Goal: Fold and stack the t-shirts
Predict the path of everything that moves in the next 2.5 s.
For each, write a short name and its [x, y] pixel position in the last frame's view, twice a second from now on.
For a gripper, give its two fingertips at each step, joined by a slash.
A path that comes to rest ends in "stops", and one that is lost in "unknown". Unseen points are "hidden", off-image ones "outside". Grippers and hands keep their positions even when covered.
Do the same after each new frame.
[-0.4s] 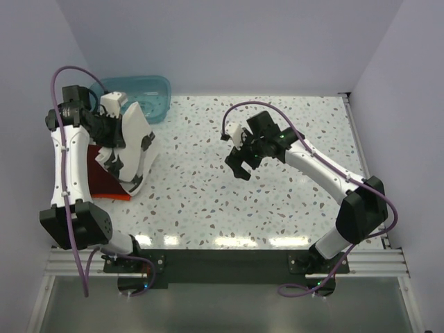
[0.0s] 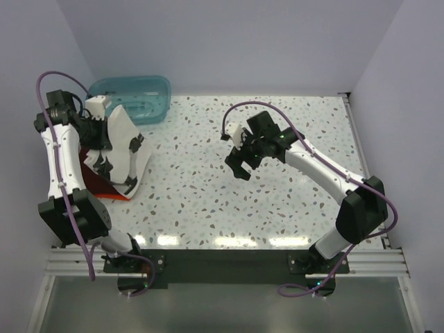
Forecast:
white t-shirt with black print: [121, 153] [113, 157] [105, 162] [102, 166] stops
robot's left gripper: [110, 147]/[111, 147] [92, 150]/[93, 150] [85, 158]/[87, 158] [63, 152]/[85, 154] [90, 114]/[115, 123] [177, 126]/[195, 139]
robot's right gripper: [235, 176]/[245, 156] [235, 177]/[245, 157] [232, 175]/[242, 156] [232, 175]/[242, 156] [240, 166]/[253, 150] [287, 163]/[308, 155]

